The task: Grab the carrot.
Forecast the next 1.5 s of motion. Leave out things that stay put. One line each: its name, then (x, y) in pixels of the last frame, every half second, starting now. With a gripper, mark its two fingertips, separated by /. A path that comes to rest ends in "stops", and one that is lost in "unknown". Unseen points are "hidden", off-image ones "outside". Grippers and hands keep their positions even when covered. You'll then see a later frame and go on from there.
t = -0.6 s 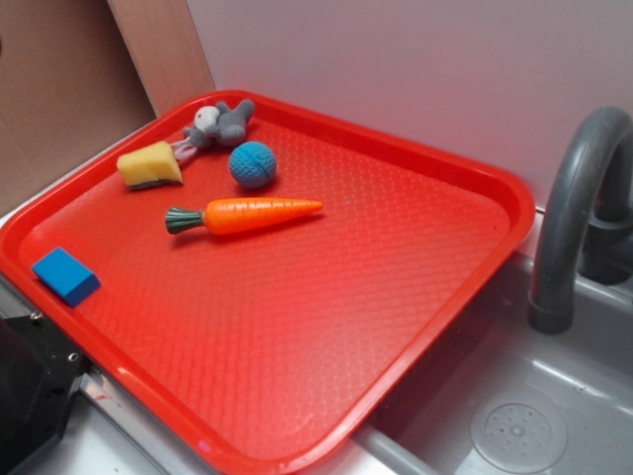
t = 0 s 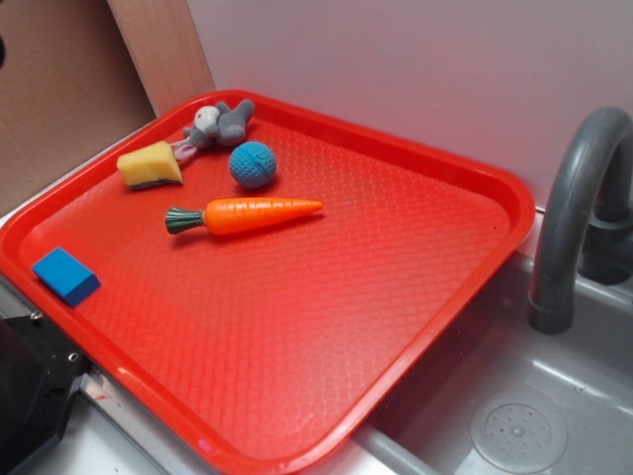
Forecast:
robot's right gripper: outside (96, 44)/(125, 64) (205, 158)/(198, 202) (237, 216)/(227, 250)

